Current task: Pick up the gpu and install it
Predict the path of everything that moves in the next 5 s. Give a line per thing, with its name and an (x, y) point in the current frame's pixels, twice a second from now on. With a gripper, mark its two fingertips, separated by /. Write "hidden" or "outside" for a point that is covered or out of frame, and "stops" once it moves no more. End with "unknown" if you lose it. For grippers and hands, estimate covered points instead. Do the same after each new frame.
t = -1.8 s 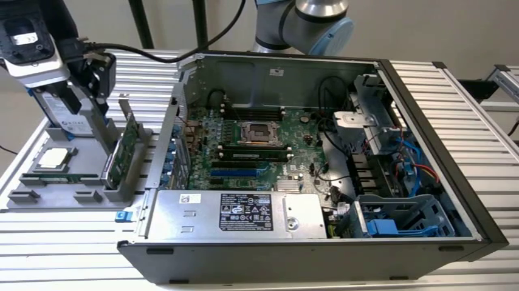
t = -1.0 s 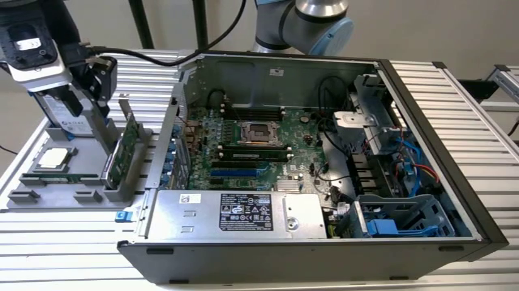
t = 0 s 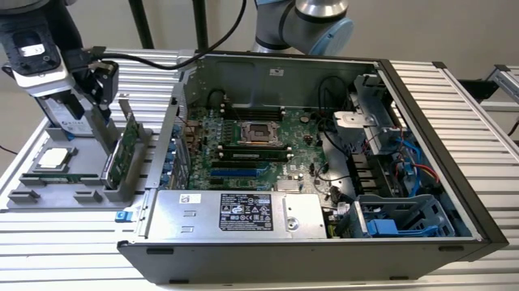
black two-finger gripper: (79, 119)/(106, 118) (80, 120)/(107, 120) (81, 122)/(108, 121) (82, 124)/(109, 123) (83, 126)/(109, 124) (84, 127)/(110, 126) (85, 129)/(111, 127) (86, 131)/(111, 129) (86, 132)/(112, 131) stops

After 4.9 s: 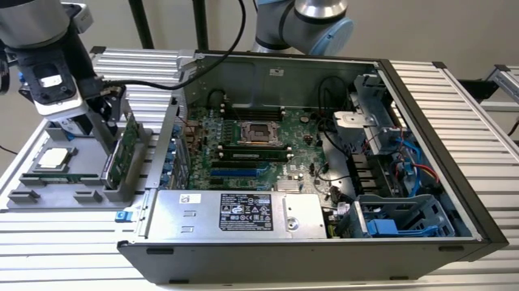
black two-finger gripper: (88, 135)/(114, 133) (89, 136)/(114, 134) (89, 137)/(115, 135) (90, 138)/(115, 137) (91, 139)/(116, 138) (91, 141)/(116, 139) (92, 142)/(117, 140) (92, 143)/(117, 141) stops

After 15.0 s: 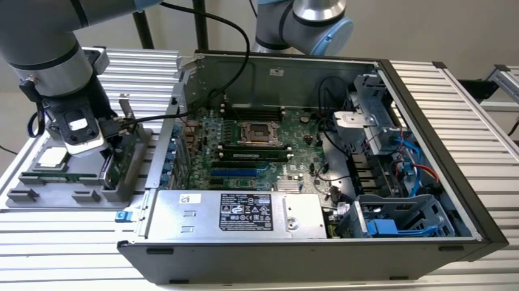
green graphics card: (119, 150) (119, 150) (119, 150) (119, 150) (119, 150) (119, 150) (118, 148) (117, 146) (116, 144) (115, 142) (114, 140)
black two-finger gripper: (108, 159)/(116, 158) (108, 159)/(116, 158) (108, 159)/(116, 158) (108, 159)/(116, 158) (108, 159)/(116, 158) (107, 159)/(115, 158) (106, 157)/(114, 156) (105, 154)/(113, 154) (104, 152)/(112, 152) (102, 150)/(111, 149) (101, 148)/(110, 147)

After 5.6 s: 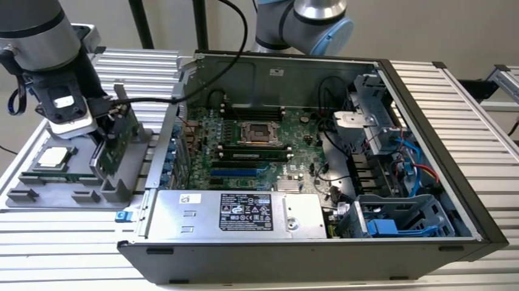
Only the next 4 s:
green graphics card: (113, 137) (112, 135) (111, 133) (110, 131) (109, 130) stops
black two-finger gripper: (100, 145)/(109, 144) (99, 142)/(107, 141) (97, 140)/(106, 139) (96, 138)/(105, 137) (95, 136)/(104, 135) stops

